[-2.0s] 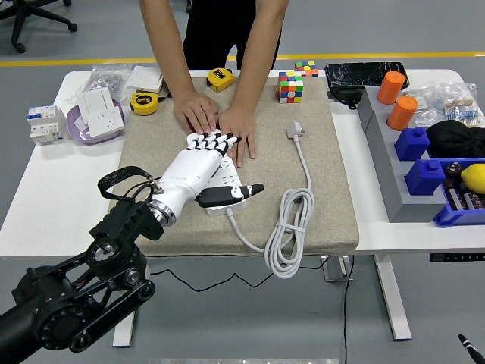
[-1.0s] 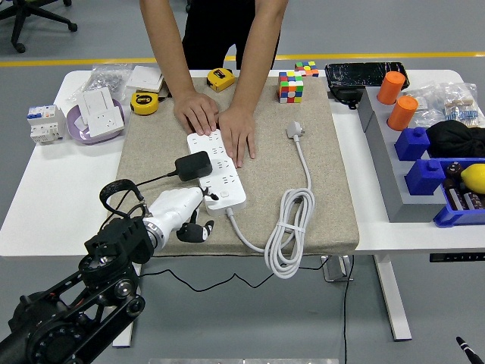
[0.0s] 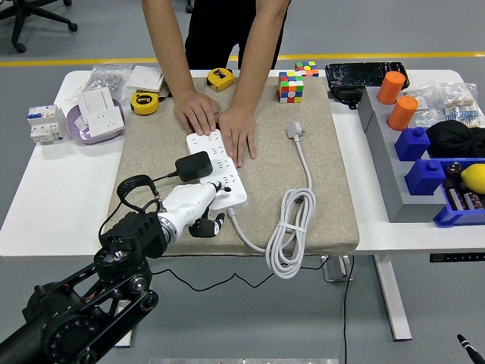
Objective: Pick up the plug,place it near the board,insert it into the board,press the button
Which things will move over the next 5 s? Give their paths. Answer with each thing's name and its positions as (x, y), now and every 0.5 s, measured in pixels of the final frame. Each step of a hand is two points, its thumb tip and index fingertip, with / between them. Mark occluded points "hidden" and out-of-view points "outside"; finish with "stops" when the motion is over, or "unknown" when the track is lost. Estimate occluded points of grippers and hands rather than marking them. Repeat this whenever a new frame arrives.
left robot hand: (223, 215)/(230, 190) (220, 219)/(227, 196) (218, 218)/(226, 194) (223, 204)/(231, 177) (236, 187)/(233, 146) (230, 161)/(211, 115) (221, 184)/(215, 146) (221, 213)/(229, 180) (215, 218)/(226, 193) (216, 221)/(226, 196) (215, 210)/(227, 185)

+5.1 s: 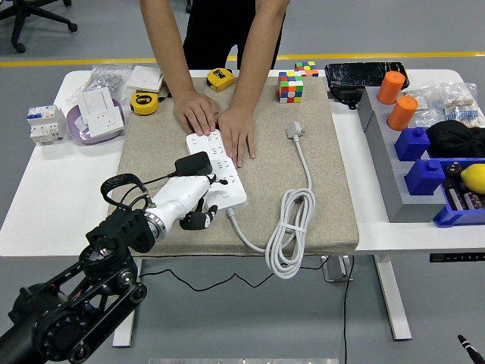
left robot hand: (215, 207)/(227, 183) (182, 131)/(184, 108) (116, 107)/(93, 77) (8, 77)/(53, 64) (10, 78)/(53, 66) (14, 80)/(55, 70) (76, 87)/(86, 80) (161, 120)/(124, 81) (209, 172)/(193, 118) (211, 182)/(199, 137) (207, 180)/(200, 146)
human hand on the left: (217, 112)/(214, 130) (217, 112)/(214, 130) (224, 96)/(229, 115) (202, 152)/(205, 172) (202, 152)/(206, 172) (202, 152)/(206, 171) (204, 151)/(210, 176) (217, 114)/(217, 130) (217, 120)/(211, 131) stops
human hand on the right: (214, 121)/(229, 156) (214, 121)/(229, 156) (202, 129)/(228, 156) (202, 130)/(228, 156) (202, 130)/(228, 156) (202, 130)/(228, 156) (202, 130)/(228, 156) (217, 123)/(228, 156) stops

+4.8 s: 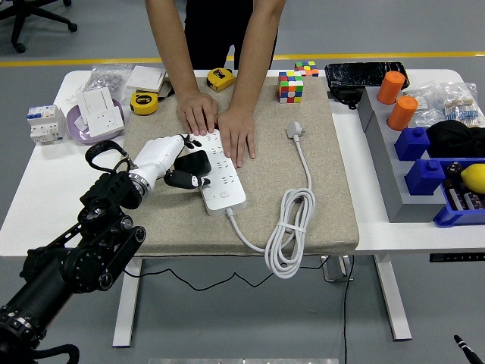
black power adapter plug: (192, 165) (192, 165) (192, 165) (191, 165) (190, 165) (188, 160) (152, 136) (144, 167) (154, 175) stops
left robot hand: (209, 181)/(200, 145) (205, 177)/(199, 147) (204, 175)/(200, 150) (202, 178)/(196, 152) (202, 178)/(195, 152) (200, 172)/(190, 148) (167, 147)/(152, 126) (159, 176)/(143, 155) (167, 174)/(155, 159) (110, 112)/(106, 96) (63, 71)/(74, 56)
right robot hand: (483, 362)/(455, 336) (483, 362)/(456, 336) (483, 362)/(456, 333) (483, 362)/(456, 333) (483, 362)/(456, 334) (483, 362)/(456, 336) (483, 362)/(456, 337) (483, 362)/(456, 335) (483, 362)/(455, 336) (483, 362)/(452, 340) (483, 362)/(449, 344)
human hand on the right: (215, 122)/(228, 156) (215, 122)/(228, 156) (215, 122)/(228, 156) (215, 122)/(227, 156) (215, 122)/(227, 156) (215, 122)/(227, 156) (215, 122)/(227, 156) (215, 122)/(227, 155) (218, 30)/(221, 41) outside outside

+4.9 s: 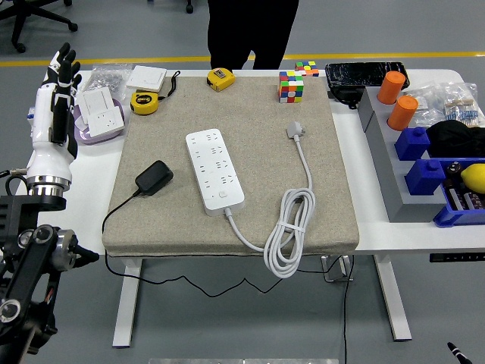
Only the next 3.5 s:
left robot hand: (65, 63)/(67, 45) (56, 103)/(102, 102) (99, 119)/(117, 120) (119, 129)/(127, 127) (125, 132)/(130, 129) (127, 132)/(131, 130) (129, 133)/(132, 131) (131, 134)/(134, 133)
human hand on the left: outside outside outside (136, 23)/(136, 29) (164, 17)/(160, 23) (172, 22)/(169, 27) (177, 27)/(175, 32) (182, 33)/(180, 38)
human hand on the right: outside (289, 20)/(295, 32) (236, 17)/(245, 31) (226, 19)/(233, 30) (256, 25)/(262, 33) outside outside outside

